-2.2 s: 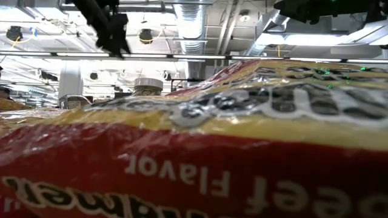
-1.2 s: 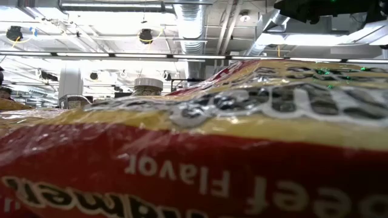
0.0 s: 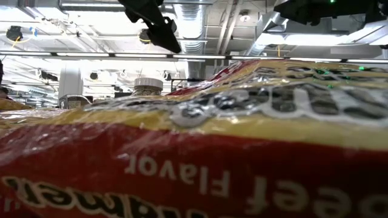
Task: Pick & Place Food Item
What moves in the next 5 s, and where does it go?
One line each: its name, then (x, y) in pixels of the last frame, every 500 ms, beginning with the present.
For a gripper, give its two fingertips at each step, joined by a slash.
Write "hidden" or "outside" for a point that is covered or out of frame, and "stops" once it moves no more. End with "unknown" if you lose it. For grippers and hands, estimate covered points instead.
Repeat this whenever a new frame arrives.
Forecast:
seasoning jar with white lid: (147, 109) (147, 109) (147, 109) (147, 109) (147, 109) (147, 109) (147, 109) (146, 109) (145, 103) (142, 90) (141, 79)
robot's left gripper: (177, 50)/(158, 25) (163, 79)/(144, 66) (162, 87)/(143, 74) (165, 91)/(147, 79) (163, 94)/(145, 81) (160, 94)/(144, 83) (158, 93)/(146, 85) (155, 95)/(144, 88) (156, 95)/(148, 89) (155, 84)/(155, 76) (140, 69)/(144, 63)

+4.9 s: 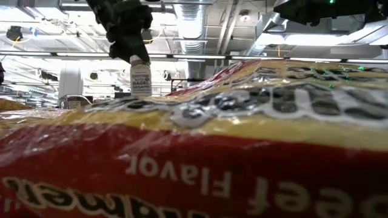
seasoning jar with white lid: (141, 79) (140, 78) (132, 78) (132, 102) (132, 106) (132, 109) (132, 112) hidden hidden hidden hidden
robot's left gripper: (144, 69)/(147, 62) (140, 65)/(146, 61) (131, 67)/(138, 64) (132, 91)/(139, 90) (132, 100)/(139, 99) (131, 100)/(139, 100) (133, 100)/(140, 99) (130, 106)/(137, 105) (126, 107)/(134, 105) (126, 109)/(133, 107) (123, 110)/(131, 108)

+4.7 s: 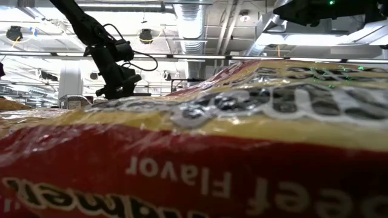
robot's left gripper: (126, 111)/(133, 109) (120, 107)/(128, 105) (120, 107)/(129, 104) (126, 94)/(135, 92) (141, 97)/(141, 97) (131, 105)/(131, 105) (134, 104)/(134, 104) (160, 77)/(160, 76) outside (140, 21)/(130, 1) (79, 82)/(76, 74)

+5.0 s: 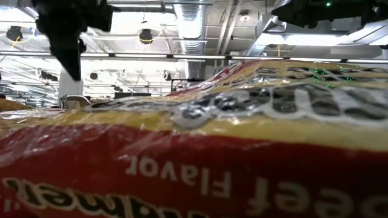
seasoning jar with white lid: hidden hidden hidden hidden hidden (145, 70) (158, 54) (147, 39) (147, 31) (150, 27) (151, 26)
orange ramen packet: hidden hidden hidden hidden hidden (145, 70) (158, 54) (147, 39) (147, 31) (150, 27) (151, 26)
robot's left gripper: (79, 82)/(76, 74) (81, 120)/(71, 129) (77, 134)/(71, 143) (77, 139)/(76, 141) (111, 113)/(111, 113) (144, 45)/(144, 45) (152, 23)/(152, 23) outside outside stops
robot's right gripper: (272, 13)/(278, 17) (272, 13)/(278, 18) (272, 13)/(278, 18) (272, 13)/(278, 18) (272, 13)/(278, 18) (262, 17)/(266, 20) (237, 26)/(239, 31) (212, 18)/(209, 25) (190, 16)/(185, 24) (181, 5)/(170, 18) outside/(164, 12)

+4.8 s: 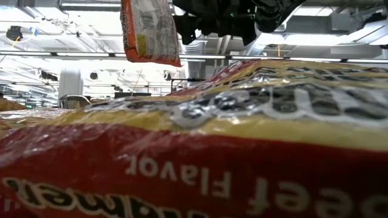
seasoning jar with white lid: (150, 26) (151, 25) (152, 25) (153, 26) (154, 28) (155, 34) (161, 50) (187, 68) (213, 89) (239, 88) hidden
orange ramen packet: (150, 26) (151, 25) (152, 25) (153, 26) (154, 28) (155, 34) (161, 50) (187, 68) (213, 89) (239, 88) hidden
robot's left gripper: outside outside outside outside outside outside outside outside outside (128, 10)/(132, 16) (141, 31)/(146, 36)
robot's right gripper: (175, 1)/(164, 15) outside/(164, 12) outside/(165, 10) (171, 2)/(168, 6) (170, 4)/(170, 4) (170, 5)/(170, 5) (171, 24)/(171, 24) (193, 45)/(193, 45) (219, 68)/(219, 68) (245, 57)/(245, 57) (278, 60)/(278, 60)

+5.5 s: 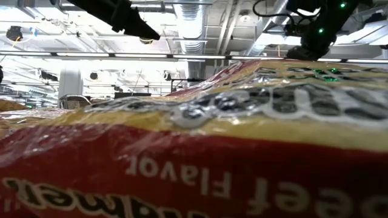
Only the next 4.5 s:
robot's left gripper: (156, 37)/(159, 38) (163, 36)/(166, 37) (164, 34)/(167, 35) stops
robot's right gripper: (297, 71)/(297, 71) (313, 79)/(313, 79) (324, 90)/(324, 90) (324, 101)/(324, 101) (307, 113)/(307, 113) (290, 120)/(290, 120) (282, 108)/(283, 107) (302, 99)/(304, 98) (307, 97)/(312, 95) (315, 108)/(319, 104)

